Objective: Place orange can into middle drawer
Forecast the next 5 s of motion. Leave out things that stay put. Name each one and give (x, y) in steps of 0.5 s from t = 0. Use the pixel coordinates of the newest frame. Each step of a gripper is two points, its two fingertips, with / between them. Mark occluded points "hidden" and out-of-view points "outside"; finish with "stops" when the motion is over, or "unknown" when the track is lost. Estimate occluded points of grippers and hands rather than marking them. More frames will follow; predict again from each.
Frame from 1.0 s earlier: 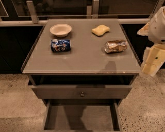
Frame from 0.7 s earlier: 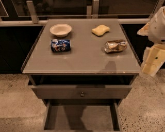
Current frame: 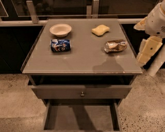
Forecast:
orange can: (116, 46) (116, 46) (116, 46) (115, 47) (114, 47) (116, 49) (115, 49) (114, 50) (114, 54) (111, 64) (108, 76)
robot gripper: (139, 65)/(134, 28) (132, 59)/(128, 28) (123, 59)/(121, 33) (116, 59)/(114, 36) (112, 59)/(111, 40) (110, 56)/(110, 44) (110, 55)/(110, 44) (110, 57)/(109, 44) (111, 62)/(109, 46) (108, 73)/(107, 55) (103, 85)/(105, 65)

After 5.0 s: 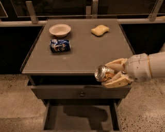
orange can: (108, 76) (106, 83) (105, 89) (105, 98) (104, 103) (103, 106) (102, 108) (101, 111) (99, 111) (98, 111) (98, 111)
robot gripper: (103, 85)/(105, 65) (100, 92)/(104, 74) (100, 98)/(104, 80) (99, 105)/(104, 89) (98, 110)/(104, 95) (98, 112)/(104, 98) (97, 115)/(103, 102) (96, 116)/(102, 105) (95, 116)/(101, 106) (94, 116)/(100, 106) (93, 115)/(99, 107)

